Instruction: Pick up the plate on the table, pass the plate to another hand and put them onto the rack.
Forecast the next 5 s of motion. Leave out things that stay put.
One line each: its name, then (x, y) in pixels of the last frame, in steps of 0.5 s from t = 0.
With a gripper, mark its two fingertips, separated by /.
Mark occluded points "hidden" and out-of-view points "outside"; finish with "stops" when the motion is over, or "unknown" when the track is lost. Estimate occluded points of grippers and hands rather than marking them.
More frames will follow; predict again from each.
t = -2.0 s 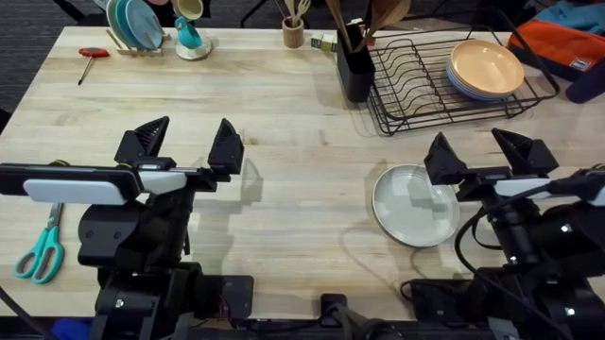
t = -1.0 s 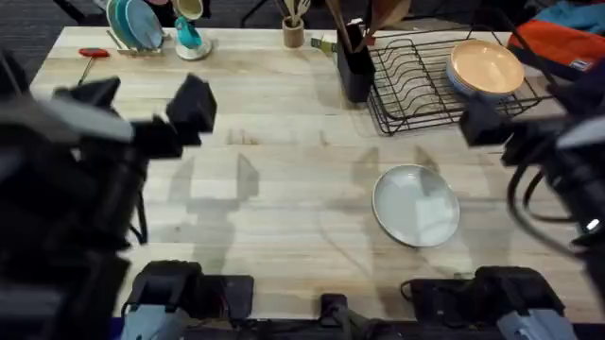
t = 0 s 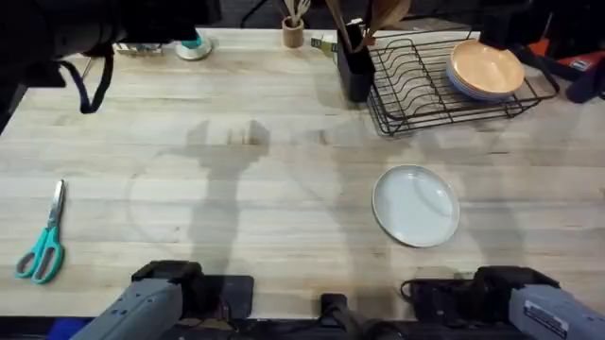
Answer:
robot's left gripper: (130, 0)/outside (165, 9)/(229, 12) (263, 33)/(320, 48) (321, 83)/(373, 96) (340, 120)/(391, 131) (345, 144)/(391, 158) (357, 163)/(400, 182) (352, 171)/(391, 190) (354, 172)/(391, 195) (366, 182)/(391, 199) (381, 187)/(383, 188)
robot's right gripper: (496, 11)/outside (518, 12)/outside (541, 23)/outside (541, 24)/outside (541, 24)/outside (541, 24)/outside (541, 24)/outside (541, 24)/outside (539, 25)/outside (534, 28)/outside (534, 28)/outside

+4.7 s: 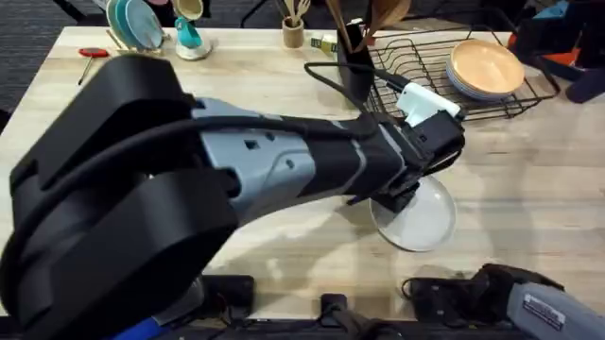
light grey plate: (413, 211) (409, 206) (389, 186) (372, 173) (356, 164) (341, 151) (333, 129) (336, 105) (333, 83) (326, 73) (325, 74)
robot's left gripper: (375, 188)/(386, 196) (380, 182)/(380, 182) (359, 162)/(360, 162) (337, 148)/(338, 148) (333, 138)/(333, 138) (324, 116)/(324, 116) (312, 95)/(312, 95) (307, 80)/(307, 80) (292, 54)/(292, 54) (291, 46)/(291, 46) (291, 46)/(291, 46)
robot's right gripper: (534, 28)/outside (534, 28)/outside (534, 28)/outside (534, 28)/outside (534, 28)/outside (534, 28)/outside (511, 26)/(580, 19) (434, 40)/(485, 25) (386, 61)/(429, 41) (377, 57)/(418, 48) (347, 73)/(385, 67)

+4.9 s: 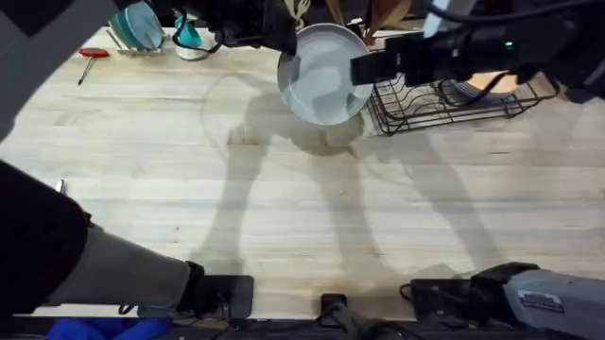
light grey plate: (325, 74) (324, 73) (323, 73) (329, 66) (335, 59) (342, 51) (377, 36) (420, 21) (462, 5) (446, 3) (430, 2)
robot's left gripper: (291, 46)/(291, 46) (291, 46)/(291, 46) (291, 46)/(291, 46) (288, 46)/(292, 45) (272, 48)/(312, 42) (250, 13)/(293, 5) (231, 2)/outside stops
robot's right gripper: (353, 70)/(391, 65) (349, 75)/(374, 71) (361, 73)/(363, 73) (361, 70)/(361, 70) (360, 60)/(360, 60) (377, 45)/(377, 45) outside outside outside outside outside

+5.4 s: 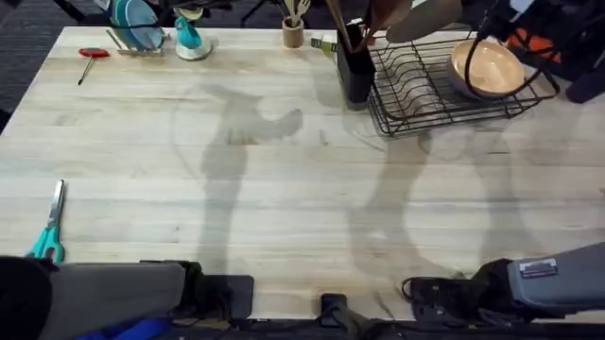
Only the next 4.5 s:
light grey plate: (427, 15) (423, 24) (421, 25) (416, 1) (409, 19) (408, 30) (412, 33) (409, 28) stops
robot's left gripper: (231, 3)/outside (231, 4)/outside (231, 4)/outside (231, 4)/outside (231, 4)/outside (231, 4)/outside (231, 4)/outside (231, 4)/outside (231, 2)/outside outside
robot's right gripper: outside outside outside outside outside (437, 13)/(440, 9) (422, 32)/outside outside outside outside

